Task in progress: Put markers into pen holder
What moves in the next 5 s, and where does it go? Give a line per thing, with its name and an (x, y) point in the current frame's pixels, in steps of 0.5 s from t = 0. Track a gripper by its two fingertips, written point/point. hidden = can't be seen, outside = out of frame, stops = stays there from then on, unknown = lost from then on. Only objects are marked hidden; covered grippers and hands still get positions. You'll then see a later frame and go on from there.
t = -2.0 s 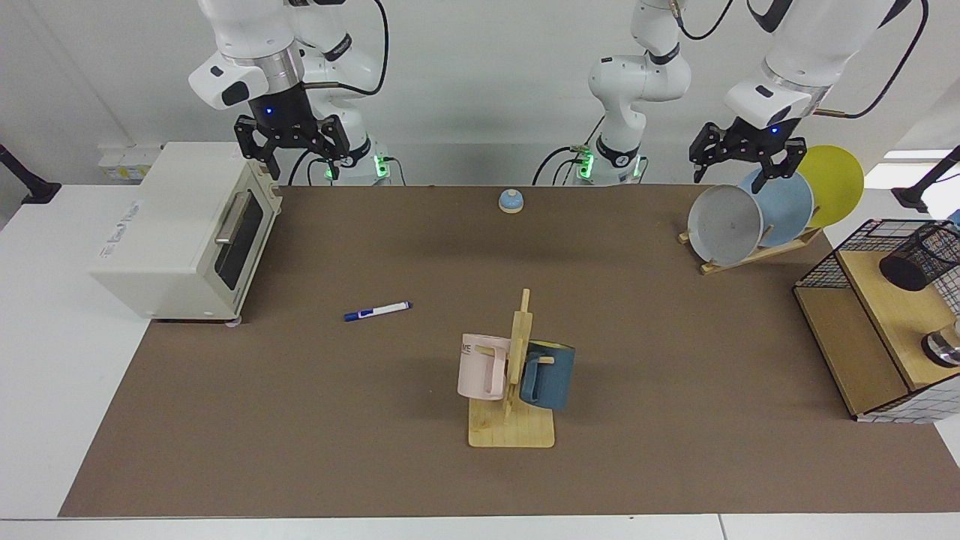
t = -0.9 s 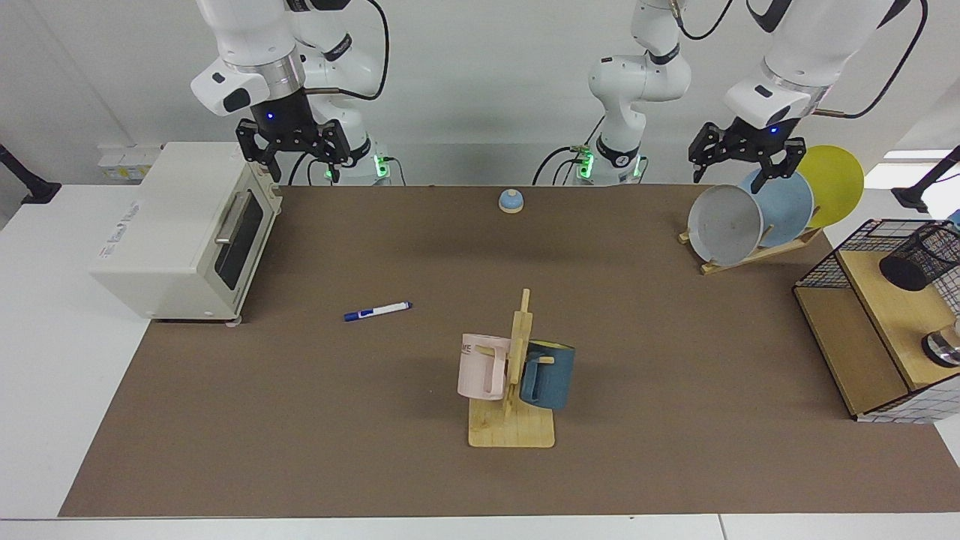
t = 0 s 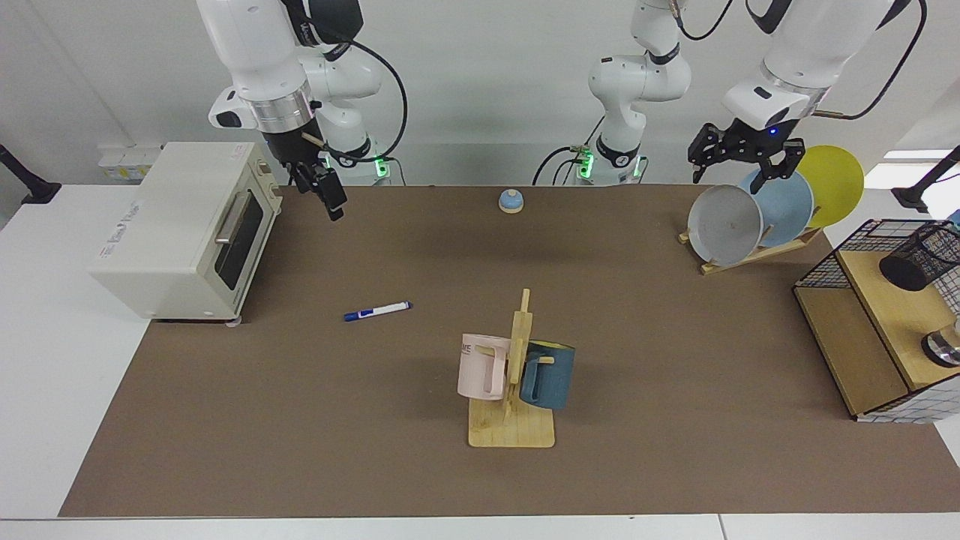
blue and white marker: (378, 310) (378, 310) (378, 310) (378, 310) (378, 310) (378, 310) (378, 313) (374, 307) (368, 270) (379, 222) (450, 183)
robot's left gripper: (697, 181)/(751, 190) (696, 181)/(750, 190) (695, 179)/(748, 188) (691, 178)/(744, 188) (687, 177)/(739, 187) stops
robot's right gripper: (308, 193)/(337, 218) (345, 241)/(352, 278) (375, 281)/(376, 318) (382, 302)/(383, 338) (374, 303)/(376, 337) (374, 299)/(378, 332) (373, 308)/(375, 326) (368, 309)/(369, 315) (363, 273)/(364, 278) (368, 217)/(370, 222) (448, 180)/(449, 186)

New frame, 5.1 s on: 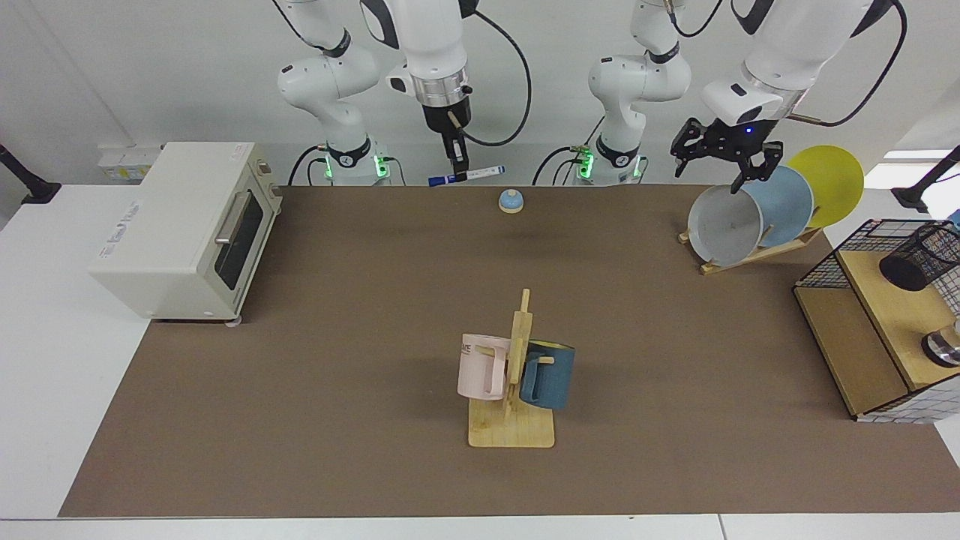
blue and white marker: (466, 175) (525, 181) (555, 190) (562, 194) (562, 195) (562, 195) (562, 195) (561, 197) (564, 200) (580, 210) (610, 218)
robot's left gripper: (679, 175)/(731, 190) (679, 168)/(718, 200) (636, 171)/(663, 207) (591, 172)/(611, 209) (563, 185)/(576, 211) (566, 186)/(578, 212) (574, 192)/(582, 209) (575, 195)/(578, 203) (575, 196)/(579, 203) (591, 201)/(596, 208) (622, 208)/(627, 215)
robot's right gripper: (461, 174)/(463, 179) (518, 179)/(519, 183) (553, 188)/(554, 193) (555, 194)/(556, 199) (557, 193)/(558, 198) (557, 193)/(558, 198) (557, 193)/(558, 198) (556, 195)/(558, 200) (557, 196)/(558, 201) (518, 208)/(529, 236) (431, 242)/(462, 267)

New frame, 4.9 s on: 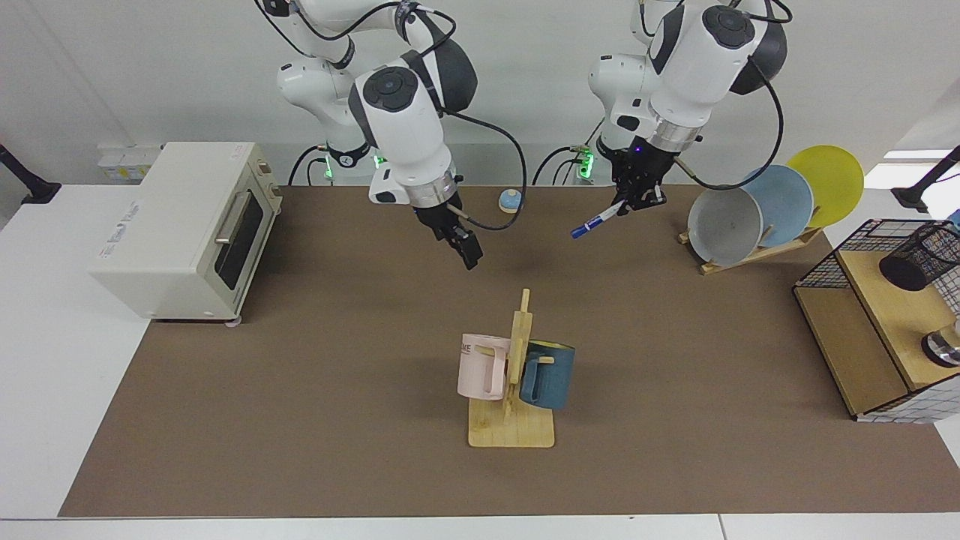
blue and white marker: (600, 218) (654, 219) (740, 208) (830, 193) (911, 185) (955, 193) hidden hidden hidden (958, 228) (952, 229)
robot's left gripper: (615, 207)/(620, 214) (668, 204)/(674, 210) (767, 184)/(776, 188) (847, 165)/(857, 169) (942, 148)/(952, 153) outside outside outside outside outside outside
robot's right gripper: (445, 238)/(472, 265) (367, 244)/(407, 261) (323, 223)/(371, 231) (293, 210)/(343, 216) (279, 193)/(331, 200) stops

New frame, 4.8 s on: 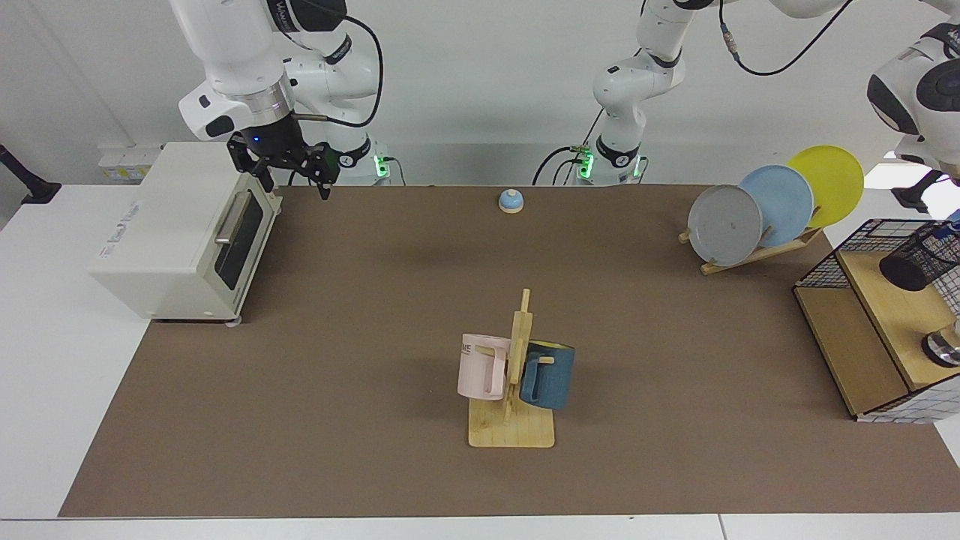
blue and white marker: (957, 226) (945, 234) (937, 240) (935, 244) (934, 245) (930, 256) stops
robot's left gripper: outside outside outside (954, 232)/(958, 240) (951, 231)/(957, 242) (951, 229)/(958, 245) outside (955, 196)/outside (874, 181)/(900, 198) (790, 169)/(834, 190) (740, 167)/(796, 184)

